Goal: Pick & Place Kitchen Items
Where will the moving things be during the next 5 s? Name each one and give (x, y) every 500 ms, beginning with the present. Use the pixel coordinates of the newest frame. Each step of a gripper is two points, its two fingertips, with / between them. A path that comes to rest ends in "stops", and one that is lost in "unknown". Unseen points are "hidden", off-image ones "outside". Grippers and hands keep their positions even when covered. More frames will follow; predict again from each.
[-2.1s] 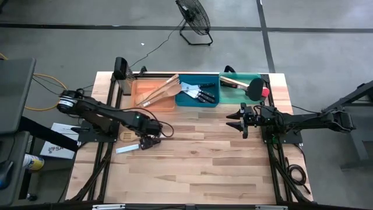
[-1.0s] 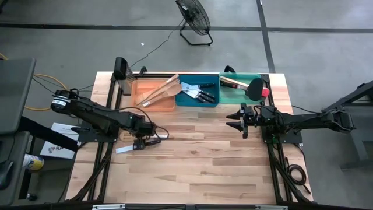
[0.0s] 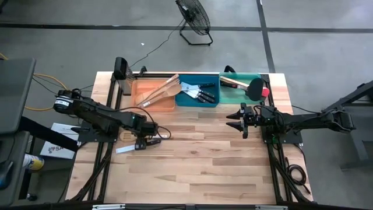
wooden slotted spatula: (145, 136) (145, 136) (146, 136) (151, 130) (161, 119) (166, 113) (167, 107) (170, 101) (171, 93) (163, 90) (157, 91)
robot's left gripper: (144, 132)/(144, 139) (145, 134)/(145, 136) (146, 134)/(146, 137) (156, 131)/(156, 133) (162, 118)/(163, 120) (165, 113)/(166, 116) (166, 107)/(168, 110) (170, 100)/(171, 103) (170, 90)/(171, 93) (161, 88)/(163, 90) (156, 90)/(158, 92)

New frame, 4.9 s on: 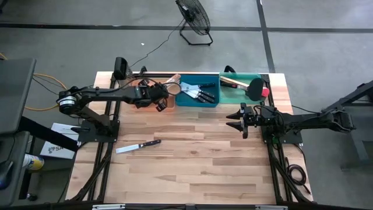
robot's left gripper: (157, 90)/(159, 92) (155, 91)/(157, 93) (154, 91)/(155, 93) (154, 90)/(155, 92) (155, 92)/(156, 94) (155, 92)/(157, 95) (155, 89)/(157, 93) (157, 95)/(159, 100) (156, 107)/(157, 112) (152, 120)/(153, 124) (150, 127)/(151, 132)

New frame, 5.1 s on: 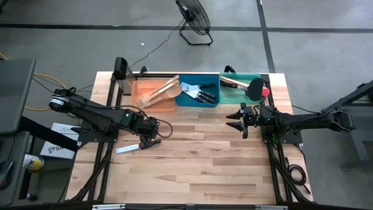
black-handled metal spatula: (139, 146) (139, 146) (139, 146) (138, 146) (137, 146) (138, 145) (142, 145) (146, 146) (153, 144) (167, 132) (182, 117)
robot's left gripper: (150, 129)/(151, 134) (149, 133)/(150, 138) (148, 135)/(150, 139) (148, 140)/(150, 144) (147, 137)/(149, 146) (145, 136)/(147, 144) (146, 139)/(147, 141) (151, 140)/(151, 142) (162, 139)/(162, 142) (177, 127)/(177, 130) (192, 111)/(193, 114)

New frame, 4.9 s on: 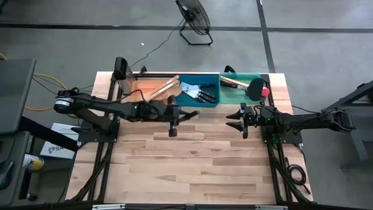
black-handled metal spatula: (178, 121) (195, 101) (196, 96) stops
robot's left gripper: (189, 114)/(189, 118) (207, 96)/(208, 100) (214, 86)/(214, 89) (204, 85)/(204, 88) (201, 88)/(201, 91) (201, 87)/(202, 93) (203, 86)/(203, 88) (207, 95)/(207, 95) (209, 106)/(209, 106) (204, 116)/(204, 116) (191, 117)/(191, 117)

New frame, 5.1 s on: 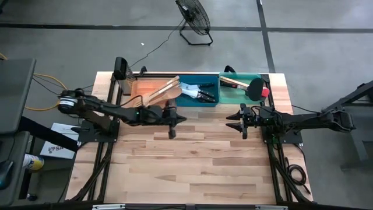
robot's left gripper: (188, 118)/(188, 118) (173, 119)/(173, 119) (163, 122)/(163, 122) (159, 128)/(159, 128) (151, 124)/(151, 124) (148, 123)/(148, 123) (147, 128)/(147, 128) (147, 129)/(147, 129) (148, 125)/(148, 125) stops
robot's right gripper: (225, 124)/(225, 118) (225, 124)/(225, 119) (225, 124)/(225, 119) (225, 124)/(225, 119) (225, 124)/(225, 119) (225, 124)/(225, 119) (225, 124)/(225, 119) (226, 124)/(226, 118) (232, 120)/(231, 115) (234, 119)/(232, 113) (229, 124)/(230, 118)

